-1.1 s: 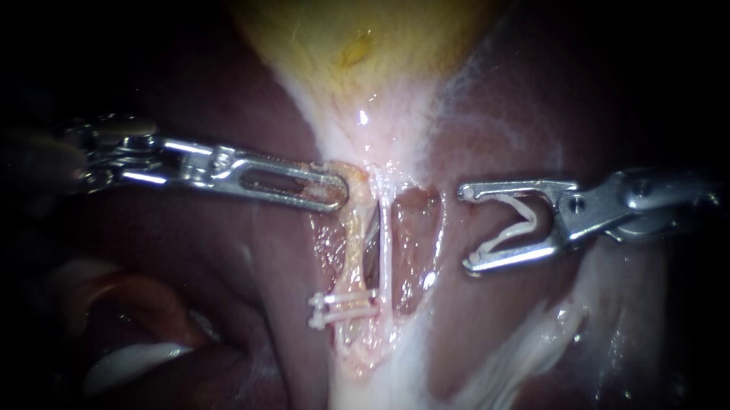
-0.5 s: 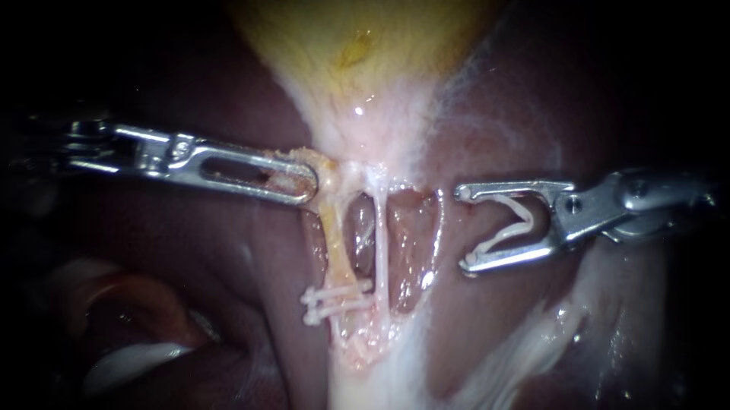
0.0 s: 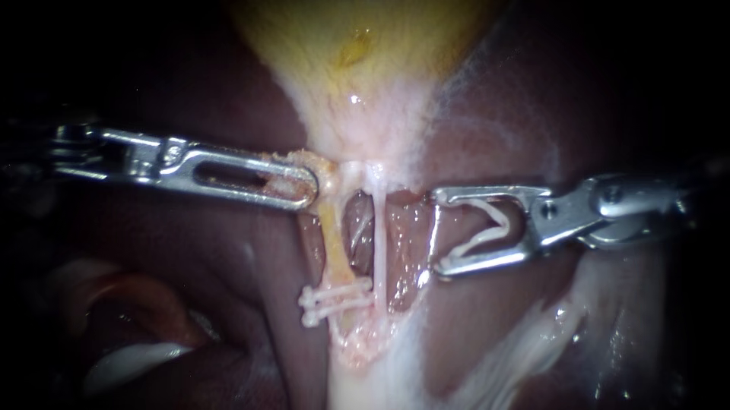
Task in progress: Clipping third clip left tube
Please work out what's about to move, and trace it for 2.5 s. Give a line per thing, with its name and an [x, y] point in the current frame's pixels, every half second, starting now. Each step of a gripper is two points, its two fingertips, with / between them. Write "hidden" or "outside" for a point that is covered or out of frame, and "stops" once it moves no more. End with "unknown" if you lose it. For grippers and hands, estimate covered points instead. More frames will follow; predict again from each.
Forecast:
white surgical clip: [478, 229] [434, 237] [394, 249] [360, 263] [338, 264] [338, 245]
right gripper: [432, 196]/[437, 271] [392, 206]/[392, 279] [353, 220]/[352, 289] [317, 239]/[319, 301] [294, 243]/[298, 300] [290, 224]/[294, 277]

